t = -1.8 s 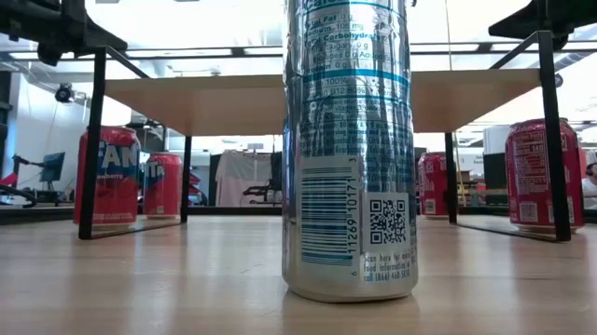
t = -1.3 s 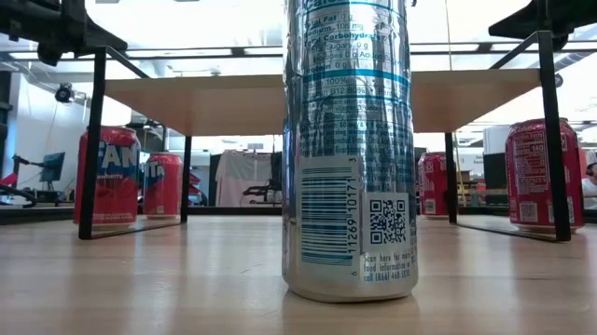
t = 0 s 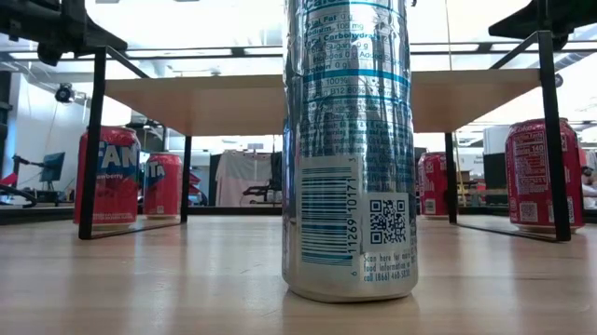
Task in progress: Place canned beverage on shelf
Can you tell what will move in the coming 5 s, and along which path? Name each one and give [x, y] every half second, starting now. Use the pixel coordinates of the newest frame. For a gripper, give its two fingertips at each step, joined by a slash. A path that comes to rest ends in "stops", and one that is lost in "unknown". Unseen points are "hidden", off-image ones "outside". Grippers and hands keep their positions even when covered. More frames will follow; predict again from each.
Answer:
robot's left gripper: [129, 46]/[129, 46] [129, 46]/[129, 46] [129, 46]/[129, 46] [129, 45]/[129, 45] [148, 71]/[148, 71] [156, 63]/[156, 63] [154, 58]/[154, 58] [145, 18]/[145, 18] outside [215, 11]/[215, 11] [245, 43]/[245, 43]
robot's right gripper: [477, 41]/[478, 42] [477, 41]/[477, 42] [477, 41]/[478, 42] [477, 41]/[478, 42] [477, 41]/[477, 42] [477, 39]/[477, 41] [476, 34]/[476, 36] [475, 26]/[476, 27] stops

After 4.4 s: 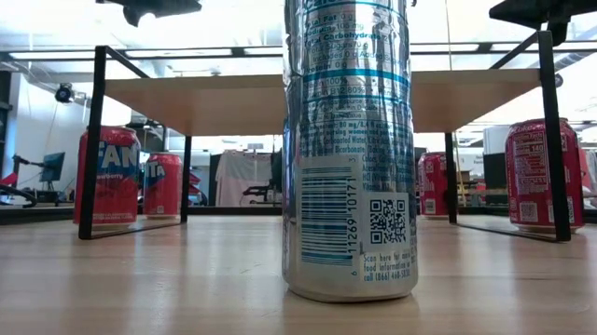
red Fanta can: [162, 185] [162, 185] [162, 185] [162, 185] [162, 185] [162, 185] [162, 185] [162, 185] [161, 184] [163, 175] [170, 153]
robot's left gripper: [207, 9]/[207, 9] [244, 31]/[244, 31] [213, 79]/[221, 81] [181, 112]/[192, 112] [178, 132]/[187, 133] [164, 140]/[178, 143] [160, 155]/[176, 157] [160, 164]/[177, 166] [163, 164]/[178, 166] [165, 148]/[178, 149] [171, 125]/[185, 123]

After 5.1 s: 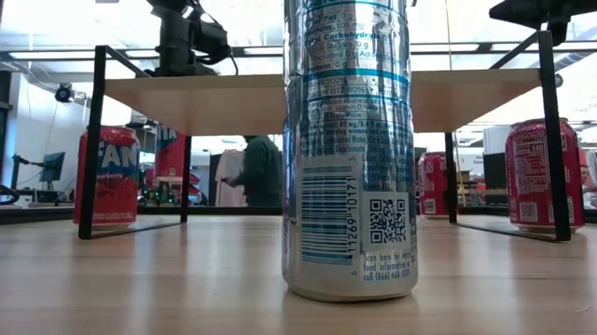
red Fanta can: [172, 149] [176, 145] [180, 142] [180, 134] [196, 104] [220, 79] [217, 64] [215, 50] [210, 46] stops
robot's left gripper: [171, 125]/[185, 123] [173, 124]/[187, 122] [175, 122]/[190, 118] [175, 117]/[190, 113] [188, 81]/[203, 74] [212, 55]/[227, 42] [212, 30]/[231, 10] [201, 23]/[224, 2] [195, 30]/[219, 9] [191, 37]/[216, 17] [189, 37]/[218, 14]

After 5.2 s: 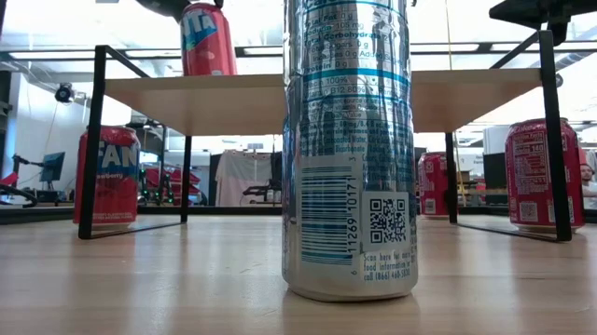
robot's left gripper: [190, 33]/[219, 8] [190, 32]/[219, 7] [173, 3]/outside [168, 8]/outside [200, 24]/[237, 10] [195, 56]/[234, 44] [216, 16]/outside outside outside outside outside

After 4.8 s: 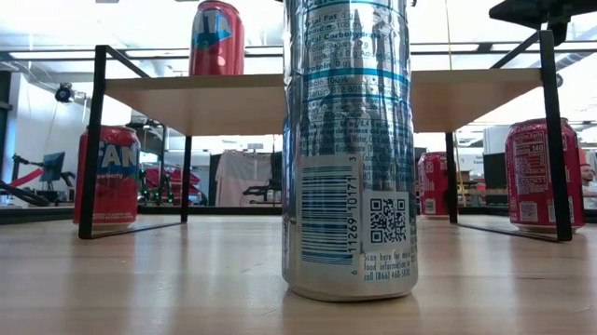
robot's left gripper: [290, 0]/outside outside outside outside outside outside outside outside outside outside outside

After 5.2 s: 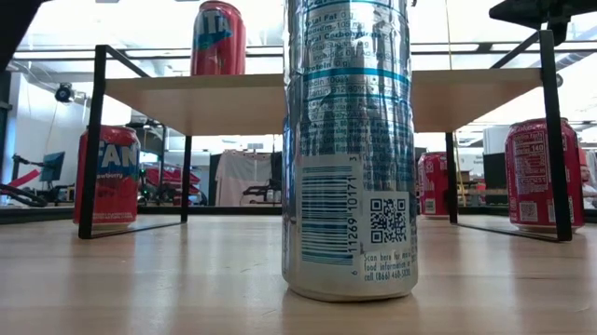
robot's left gripper: outside outside outside outside outside outside outside outside outside [218, 1]/outside [221, 9]/outside

